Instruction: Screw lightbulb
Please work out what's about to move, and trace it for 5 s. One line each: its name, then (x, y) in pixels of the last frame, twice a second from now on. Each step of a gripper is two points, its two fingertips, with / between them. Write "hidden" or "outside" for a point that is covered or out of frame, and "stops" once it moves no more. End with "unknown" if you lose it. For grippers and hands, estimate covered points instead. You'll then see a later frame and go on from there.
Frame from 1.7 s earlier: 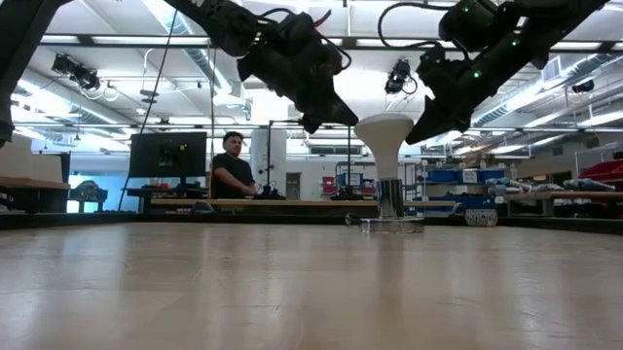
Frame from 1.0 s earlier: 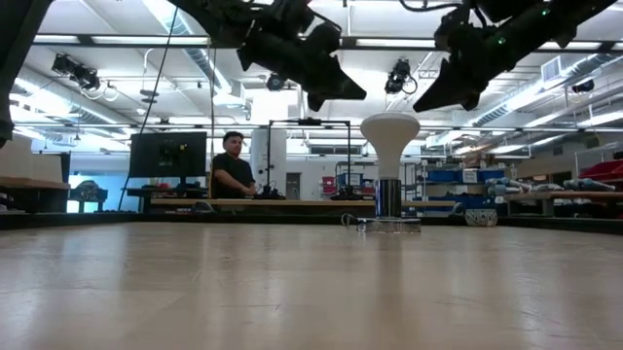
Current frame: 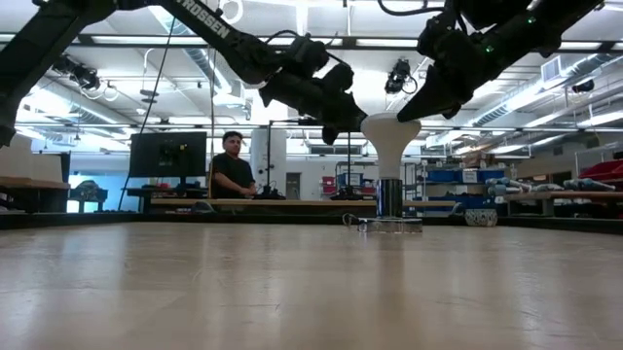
white light bulb: (390, 147) (391, 146) (393, 146) (394, 146) (396, 147) (396, 147) (347, 147) (324, 147) stops
chrome lamp socket base: (390, 209) (394, 209) (396, 209) (396, 209) (397, 209) (397, 209) (347, 209) (322, 209) (321, 209) (322, 209) (326, 208)
robot's left gripper: (379, 126)/(379, 126) (373, 130)/(373, 130) (365, 126)/(365, 126) (368, 121)/(368, 121) (351, 96)/(351, 96) (317, 82)/(317, 82) (303, 81)/(303, 81) (305, 72)/(305, 72) (301, 121)/(301, 121) (320, 128)/(320, 128) (314, 132)/(314, 132)
robot's right gripper: (398, 118)/(398, 119) (410, 123)/(410, 123) (420, 129)/(420, 129) (430, 143)/(430, 143) (446, 192)/(446, 192) (437, 212)/(437, 212) (386, 226)/(386, 226) (354, 198)/(355, 198) (325, 132)/(325, 132) (325, 132)/(325, 132) (334, 146)/(334, 146)

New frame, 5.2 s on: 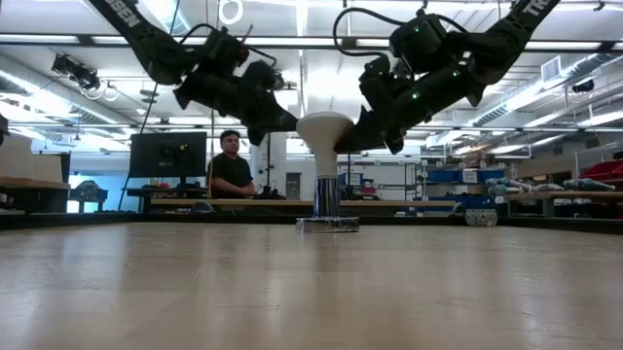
white light bulb: (325, 145) (333, 145) (328, 144) (329, 144) (329, 144) (328, 144) (326, 144) (327, 144) (333, 144) (340, 145) (345, 145)
chrome lamp socket base: (327, 208) (334, 208) (330, 208) (330, 208) (331, 208) (330, 208) (329, 208) (330, 208) (334, 208) (341, 208) (345, 208)
robot's left gripper: (306, 127)/(306, 127) (301, 112)/(301, 112) (303, 113)/(303, 113) (315, 123)/(315, 123) (317, 116)/(317, 116) (310, 124)/(310, 124) (313, 122)/(313, 122) (314, 123)/(314, 123) (312, 119)/(312, 119) (314, 110)/(314, 110) (315, 106)/(315, 106)
robot's right gripper: (337, 148)/(337, 149) (344, 156)/(344, 156) (344, 158)/(344, 158) (349, 126)/(349, 126) (349, 128)/(349, 128) (352, 133)/(352, 133) (345, 119)/(345, 119) (347, 123)/(347, 124) (356, 138)/(356, 138) (367, 146)/(367, 147) (372, 153)/(372, 155)

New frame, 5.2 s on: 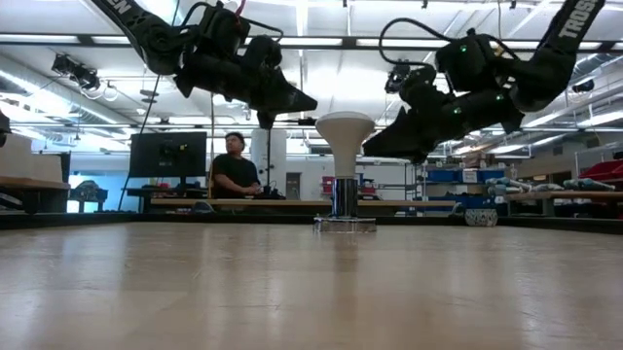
white light bulb: (345, 145) (345, 145) (339, 134) (338, 124) (364, 127) (381, 175) (380, 201) (374, 204) stops
chrome lamp socket base: (345, 208) (345, 208) (336, 208) (335, 208) (335, 208) (335, 208) (335, 208) (333, 208) stops
robot's left gripper: (316, 104)/(316, 104) (317, 101)/(317, 101) (318, 95)/(318, 95) (316, 97)/(316, 97) (310, 58)/(310, 58) stops
robot's right gripper: (364, 146)/(365, 150) (335, 147)/(342, 158) (330, 138)/(334, 144) (328, 125)/(333, 133) (356, 129)/(361, 138) (380, 181)/(390, 191) (376, 211)/(391, 222) (365, 200)/(382, 217) (373, 172)/(387, 193) (393, 135)/(393, 141) (398, 120)/(397, 120)

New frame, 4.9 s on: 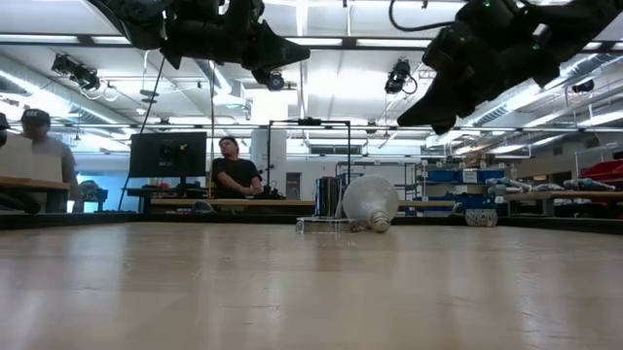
white light bulb: (371, 203) (376, 203) (390, 203) (406, 203) (420, 203) (425, 203) (423, 203) (422, 203) (414, 203) (403, 203) (396, 203)
robot's left gripper: (309, 53)/(309, 53) (309, 54)/(309, 54) (309, 55)/(309, 55) (303, 55)/(303, 55) (286, 54)/(286, 54) (273, 53)/(273, 53) (251, 43)/(251, 43) (199, 50)/(199, 50) (164, 49)/(164, 49) (172, 82)/(172, 82) (173, 104)/(173, 104)
robot's right gripper: (399, 122)/(399, 122) (416, 118)/(416, 119) (460, 100)/(460, 100) (487, 87)/(487, 87) (477, 106)/(477, 106) (473, 118)/(473, 119) (473, 119)/(473, 119) (473, 119)/(473, 119) (473, 119)/(473, 119) (472, 125)/(472, 125) (472, 125)/(472, 125)

